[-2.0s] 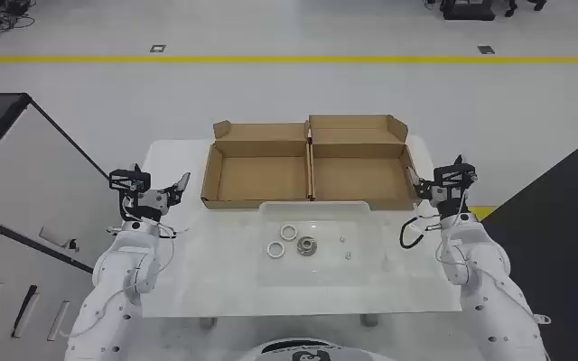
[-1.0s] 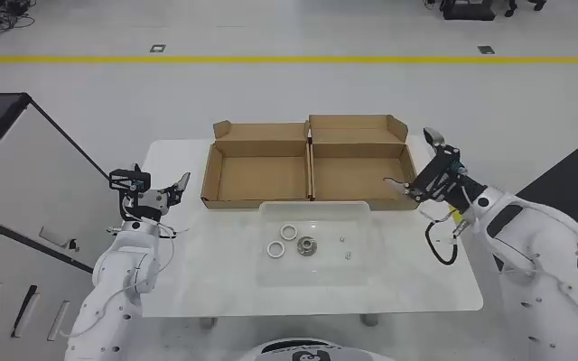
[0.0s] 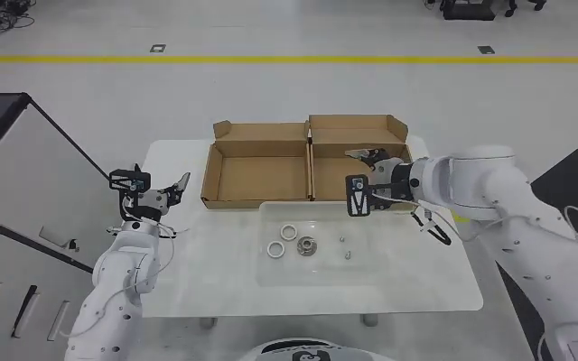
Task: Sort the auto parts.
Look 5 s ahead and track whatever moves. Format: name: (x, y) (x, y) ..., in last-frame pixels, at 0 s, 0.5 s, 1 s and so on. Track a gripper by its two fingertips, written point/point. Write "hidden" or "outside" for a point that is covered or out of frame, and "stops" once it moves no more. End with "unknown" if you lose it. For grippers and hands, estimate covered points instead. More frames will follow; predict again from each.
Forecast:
robot's right gripper: (356, 210)/(352, 147) (362, 228)/(342, 168) (367, 239)/(337, 183) (359, 249)/(326, 196) (360, 256)/(329, 205) (355, 253)/(333, 214) (355, 256)/(337, 223) (355, 259)/(341, 234) (355, 262)/(343, 238) stops

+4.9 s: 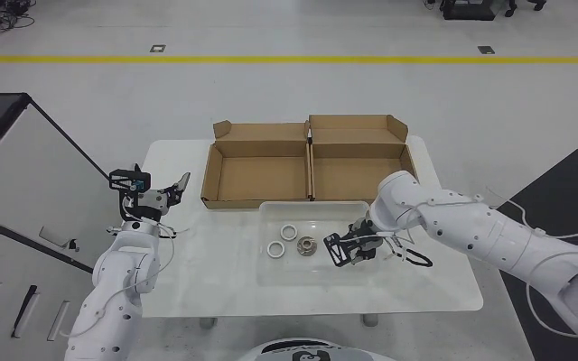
silver bolt: hidden hidden hidden hidden hidden hidden hidden hidden (312, 177) (322, 178) (328, 178)
robot's right gripper: (354, 264)/(343, 242) (355, 262)/(344, 240) (353, 261)/(344, 242) (350, 253)/(350, 253) (345, 244)/(344, 244) (338, 228)/(337, 227) (330, 211)/(330, 210) (311, 191)/(311, 190) (305, 165)/(305, 164) (313, 170)/(313, 169) (329, 170)/(328, 169)

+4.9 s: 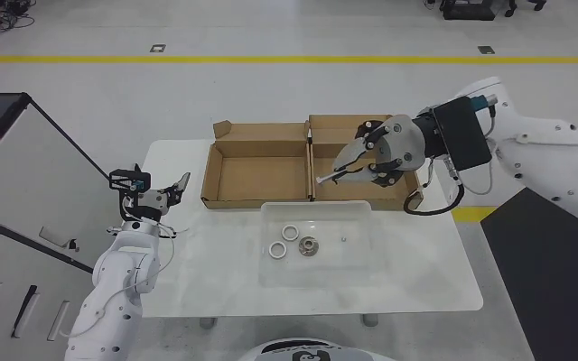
silver bolt: (328, 178) (328, 178) (328, 178) (331, 180) (378, 193) (443, 185) (415, 189) (388, 206) (465, 242) (459, 257) (473, 264)
robot's right gripper: (329, 170)/(328, 169) (329, 170)/(328, 169) (329, 170)/(328, 169) (332, 171)/(331, 170) (379, 179)/(378, 178) (443, 168)/(442, 167) (416, 175)/(415, 173) (407, 193)/(406, 192) (459, 229)/(457, 227) (391, 231)/(390, 230) (527, 244)/(526, 242)

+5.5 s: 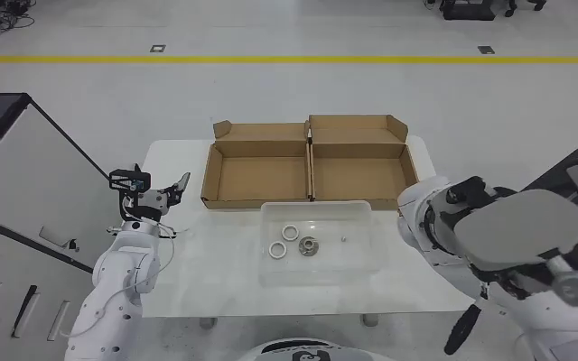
silver bolt: (566, 281) (455, 167) (425, 91) (378, 82) (374, 104) (384, 130) (388, 150) (383, 160) (380, 168) (381, 172) (382, 176)
robot's right gripper: (544, 255)/(542, 252) (426, 154)/(425, 152) (436, 92)/(435, 91) (378, 68)/(378, 68) (375, 134)/(375, 134) (383, 134)/(383, 133) (392, 145)/(392, 144) (385, 160)/(385, 160) (381, 164)/(381, 163) (382, 164)/(382, 164) (385, 173)/(385, 173)

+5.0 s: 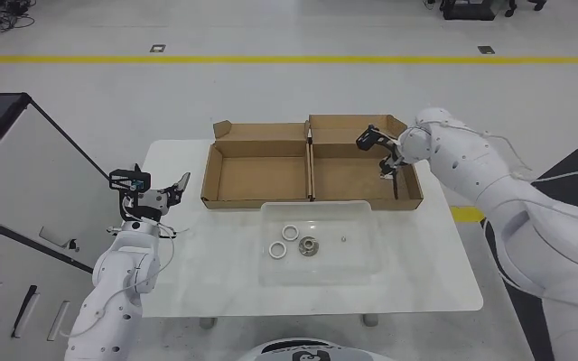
robot's right gripper: (385, 173)/(385, 173) (382, 176)/(382, 176) (377, 183)/(384, 176) (369, 183)/(389, 161) (362, 183)/(380, 147) (357, 210)/(365, 164) (355, 228)/(359, 178) (346, 240)/(349, 189) (343, 249)/(348, 199) (342, 256)/(348, 208) (345, 254)/(352, 216)

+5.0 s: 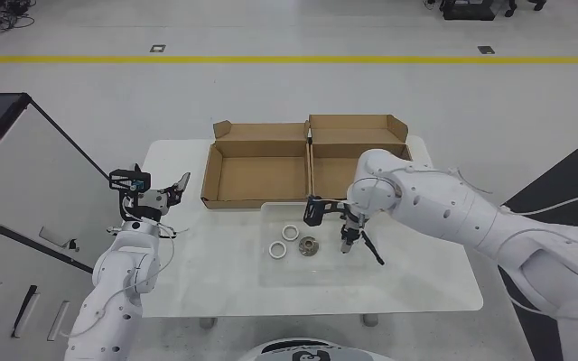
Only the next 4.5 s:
robot's right gripper: (345, 254)/(352, 216) (344, 249)/(349, 224) (343, 245)/(349, 224) (343, 245)/(347, 229) (342, 243)/(345, 230) (344, 239)/(345, 235) (338, 233)/(338, 233) (330, 232)/(330, 232) (332, 210)/(332, 210) (312, 197)/(312, 197)

